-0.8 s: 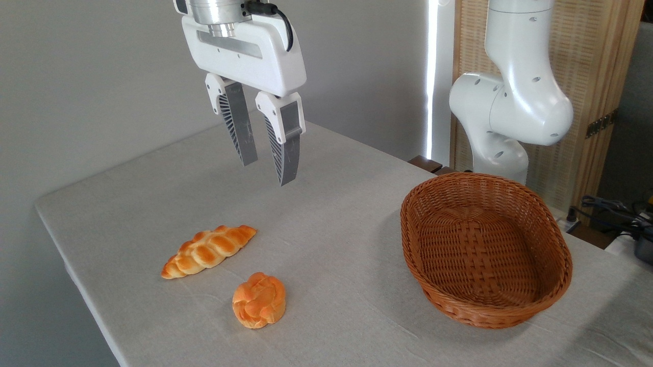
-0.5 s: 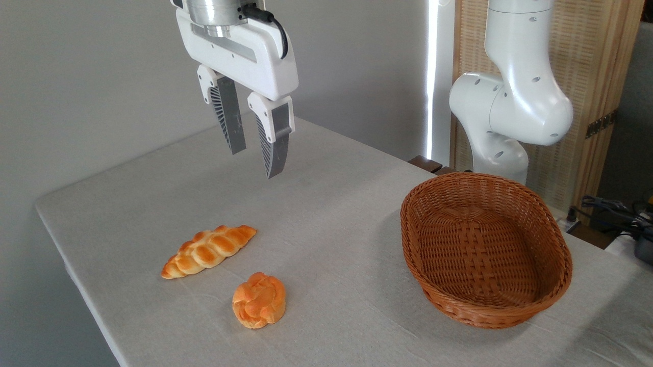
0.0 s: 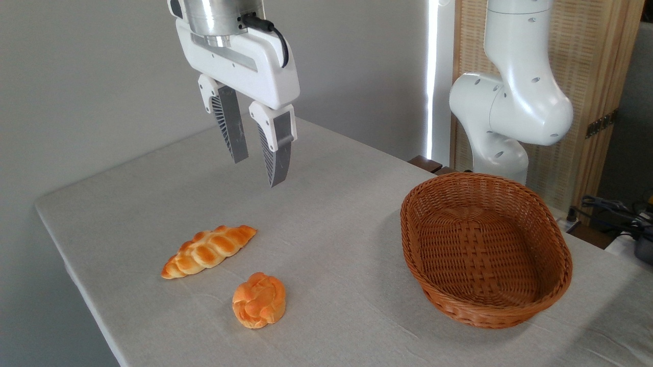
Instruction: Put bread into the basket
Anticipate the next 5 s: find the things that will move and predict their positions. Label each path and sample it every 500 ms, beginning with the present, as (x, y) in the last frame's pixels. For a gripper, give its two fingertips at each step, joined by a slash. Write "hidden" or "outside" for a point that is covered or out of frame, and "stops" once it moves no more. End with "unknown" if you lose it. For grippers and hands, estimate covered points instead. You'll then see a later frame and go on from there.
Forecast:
round knotted bread roll: (259, 301) (259, 301) (259, 301) (259, 301) (260, 301) (263, 305) (292, 251) (365, 207) (429, 205) (464, 230) (495, 270)
robot gripper: (241, 160)/(278, 185) (238, 214)/(266, 238) (241, 260)/(264, 286) (250, 281)/(273, 306) (252, 285)/(275, 308) (260, 292)/(274, 305) (292, 239)/(299, 245) (367, 196)/(373, 202) (433, 196)/(437, 203) (471, 221)/(474, 229) (487, 230)/(496, 251)

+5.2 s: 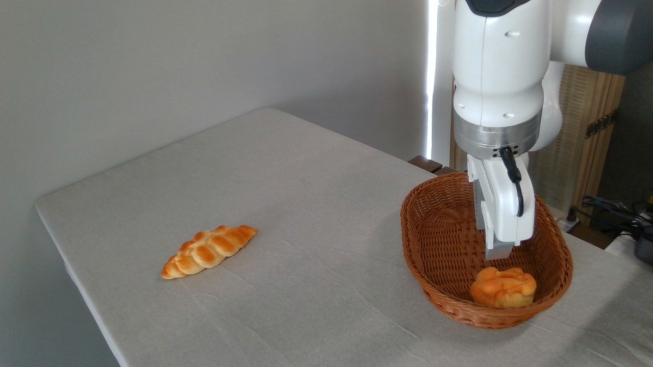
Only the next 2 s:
robot gripper: (485, 228)/(497, 258) (400, 181)/(404, 207) (261, 140)/(286, 165) (236, 146)/(264, 168) (240, 151)/(271, 173)

